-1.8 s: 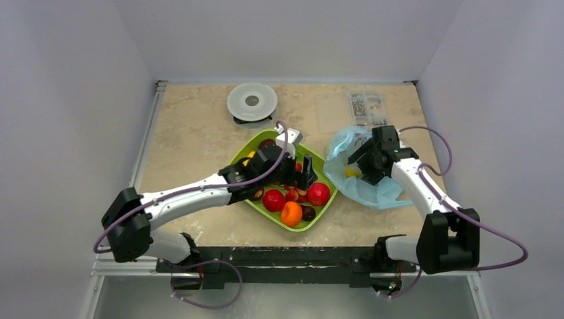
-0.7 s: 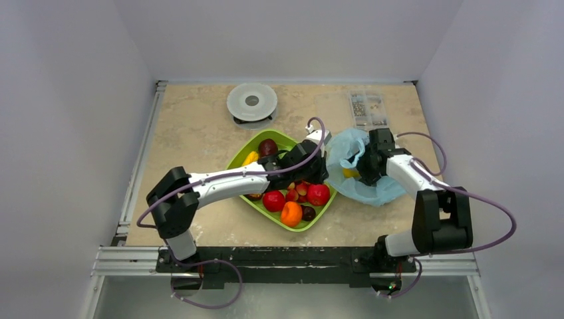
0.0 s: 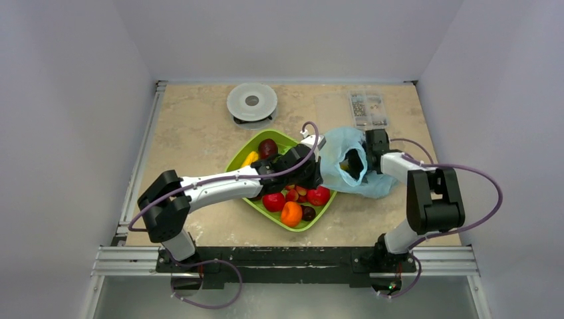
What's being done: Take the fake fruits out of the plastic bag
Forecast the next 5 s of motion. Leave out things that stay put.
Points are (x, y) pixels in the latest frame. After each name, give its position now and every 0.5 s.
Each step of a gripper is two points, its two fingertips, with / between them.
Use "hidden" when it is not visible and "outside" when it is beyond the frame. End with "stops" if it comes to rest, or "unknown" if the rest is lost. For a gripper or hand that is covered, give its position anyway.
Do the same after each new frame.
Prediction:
light blue plastic bag: (357, 165) (358, 162) (365, 165) stops
yellow banana: (357, 165) (360, 161) (367, 166) (368, 168) (367, 167) (367, 163) (368, 165) (370, 163) (383, 151) (358, 128) (294, 136)
robot's left gripper: (322, 181)/(322, 181) (321, 181)/(321, 181) (327, 180)/(327, 180) (328, 186)/(328, 186) (328, 189)/(328, 189) (325, 189)/(325, 189) (321, 175)/(334, 183) (292, 138)/(307, 151) (267, 142)/(285, 157) (245, 129)/(268, 142) (215, 120)/(243, 128)
robot's right gripper: (339, 162)/(343, 172) (357, 159)/(357, 159) (366, 163)/(370, 171) (357, 160)/(362, 176) (353, 159)/(354, 172) (354, 160)/(355, 167) (359, 159)/(361, 166) (362, 167)/(364, 174) (391, 153)/(396, 160) (395, 92)/(402, 96) (288, 137)/(295, 137)

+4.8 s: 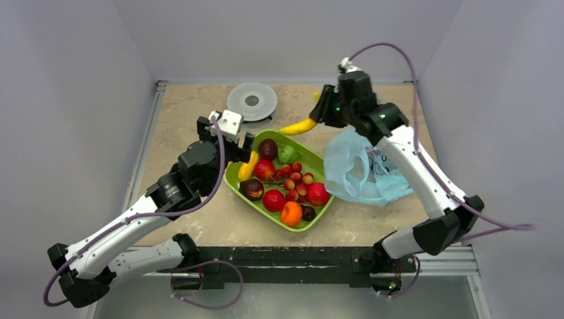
yellow banana: (302, 122) (278, 164) (278, 171) stops
robot's left gripper: (222, 124)/(249, 134) (215, 119)/(243, 126) (219, 120)/(248, 128) (262, 132)/(286, 150) (329, 168)/(344, 195) (351, 164)/(362, 184) (353, 170)/(353, 170) (344, 164)/(354, 182) (346, 161)/(357, 179) (350, 158)/(350, 158) (349, 154)/(349, 154)
robot's right gripper: (313, 115)/(320, 117) (283, 154)/(290, 154) (277, 164)/(293, 163) (316, 127)/(339, 131) (383, 175)/(392, 182) (367, 169)/(373, 175) (364, 157)/(370, 162) (371, 164)/(378, 170) (374, 163)/(386, 170) (383, 157)/(404, 168) (376, 147)/(389, 154)

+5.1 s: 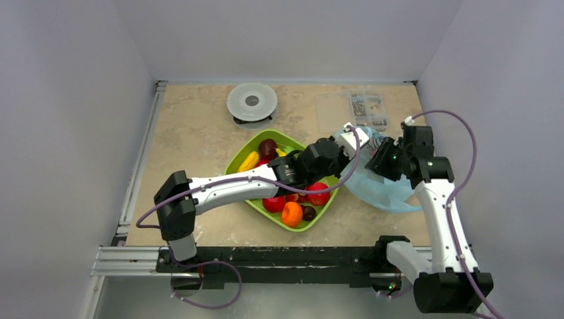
light blue plastic bag: (375, 171) (374, 172) (375, 169) (375, 167) (370, 166) (361, 165) (360, 166) (362, 167) stops
dark grape bunch: hidden (377, 169) (379, 168) (378, 166) (372, 161) (363, 155) (360, 159) (363, 166) (362, 173) (361, 180) (363, 180)
green star fruit: hidden hidden (389, 179) (388, 181) (380, 181) (367, 179) (362, 180) (365, 180) hidden hidden hidden
robot's left gripper: (350, 154)/(350, 154) (348, 164)/(348, 164) (340, 169)/(340, 169) (339, 169)/(339, 169) (338, 162)/(338, 162) (338, 163)/(338, 163) (340, 164)/(340, 164) (342, 168)/(342, 168) (342, 173)/(342, 173) stops
robot's right gripper: (367, 165)/(374, 169) (363, 159)/(368, 163) (381, 154)/(396, 166) (372, 162)/(392, 173) (369, 157)/(373, 158) (365, 153)/(366, 153) (355, 153)/(356, 154) (357, 169)/(366, 174) (351, 165)/(364, 172) (350, 174)/(364, 183) (355, 179)/(366, 186)

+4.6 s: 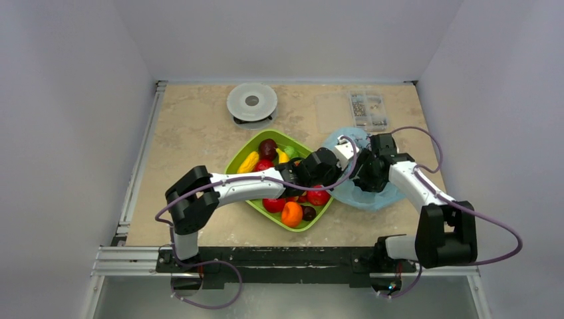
dark grape bunch: (361, 182) (364, 180) (363, 169) (372, 152) (340, 134) (278, 152) (261, 161) stops
robot's left gripper: (341, 174)/(341, 174) (341, 175)/(341, 175) (343, 168)/(344, 170) (329, 160)/(347, 177) (268, 127)/(293, 148) (183, 122)/(219, 131) (178, 122)/(215, 129) (182, 122)/(217, 130) (262, 135)/(288, 151) (310, 158)/(331, 176) (330, 156)/(330, 156)
robot's right gripper: (351, 177)/(366, 187) (357, 179)/(364, 183) (363, 168)/(363, 168) (368, 158)/(368, 158) (358, 128)/(358, 128) (265, 159)/(265, 159) (253, 162)/(253, 162) (239, 172)/(257, 168) (352, 140)/(376, 150) (355, 169)/(367, 175) (353, 166)/(359, 169)

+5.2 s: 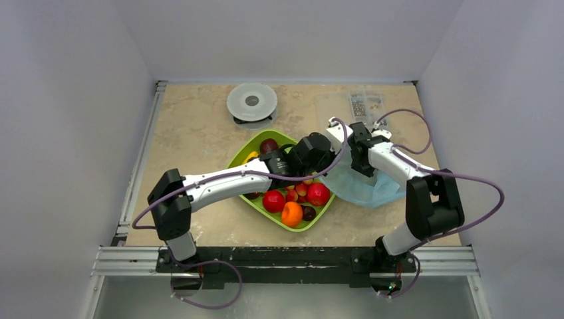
green star fruit: hidden (386, 185) (393, 190) (378, 178) (375, 177) (375, 177) (382, 175) (378, 171) (367, 167) (362, 161) (372, 130)
robot's left gripper: (332, 156)/(332, 156) (333, 159)/(333, 159) (334, 161)/(334, 161) (335, 164)/(335, 164) (332, 169)/(332, 169) (333, 169)/(333, 169) (332, 168)/(332, 168) (332, 168)/(332, 168) (332, 168)/(332, 168) (331, 166)/(331, 166) (312, 157)/(333, 174)
robot's right gripper: (363, 171)/(367, 173) (382, 175)/(397, 186) (385, 184)/(404, 199) (373, 169)/(381, 174) (362, 163)/(368, 166) (365, 166)/(373, 168) (371, 163)/(391, 171) (372, 167)/(389, 174) (361, 164)/(372, 169) (357, 158)/(368, 164) (369, 136)/(381, 142)

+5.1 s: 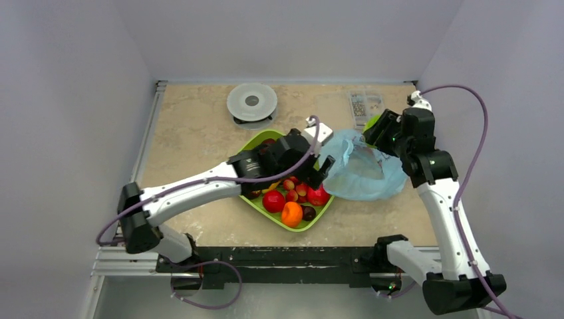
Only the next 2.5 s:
green star fruit: (374, 125) (284, 126) (290, 178) (294, 182) stops
robot's left gripper: (305, 157)/(327, 174) (209, 153)/(236, 168) (172, 169)/(201, 178) (173, 170)/(201, 178) (167, 152)/(197, 159) (154, 136)/(186, 144)
robot's right gripper: (367, 133)/(379, 139) (282, 137)/(295, 136) (285, 181)/(298, 179) (283, 186)/(303, 181) (313, 138)/(342, 133) (397, 116)/(428, 121)

